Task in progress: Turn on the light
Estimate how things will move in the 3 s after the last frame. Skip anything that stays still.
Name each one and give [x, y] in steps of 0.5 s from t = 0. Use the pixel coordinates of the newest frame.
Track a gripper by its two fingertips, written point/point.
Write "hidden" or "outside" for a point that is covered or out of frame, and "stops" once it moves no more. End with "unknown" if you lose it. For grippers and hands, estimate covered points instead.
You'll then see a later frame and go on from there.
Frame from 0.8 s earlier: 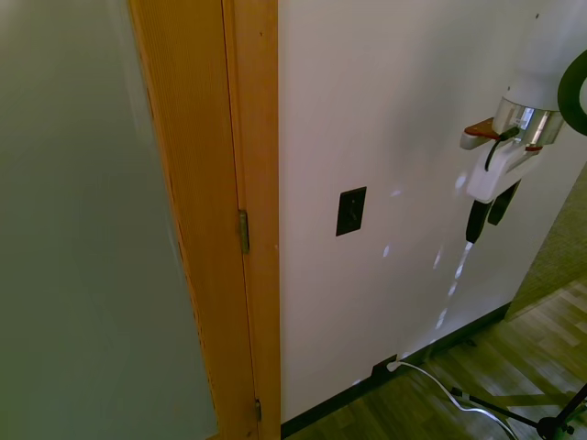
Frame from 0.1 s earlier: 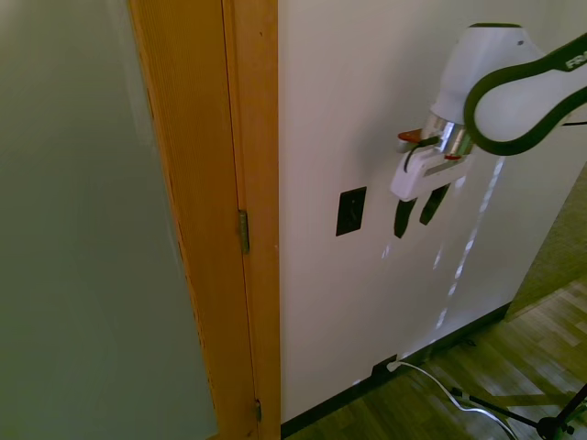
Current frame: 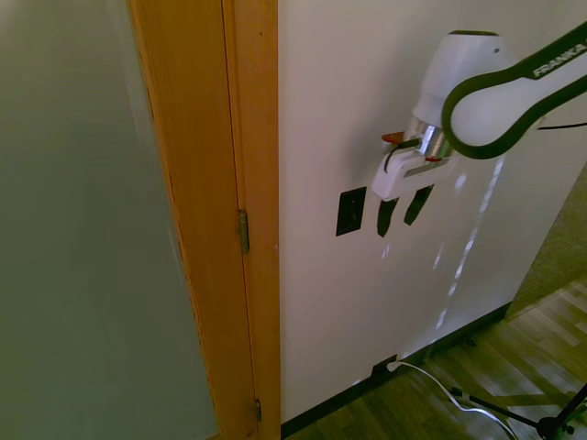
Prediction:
white gripper with black fingers: [382, 236]/[407, 225] [349, 239]/[381, 233] [347, 234]/[375, 230] [344, 228]/[370, 226] [347, 225]/[361, 224] [349, 221]/[355, 220] [352, 213]/[357, 212]

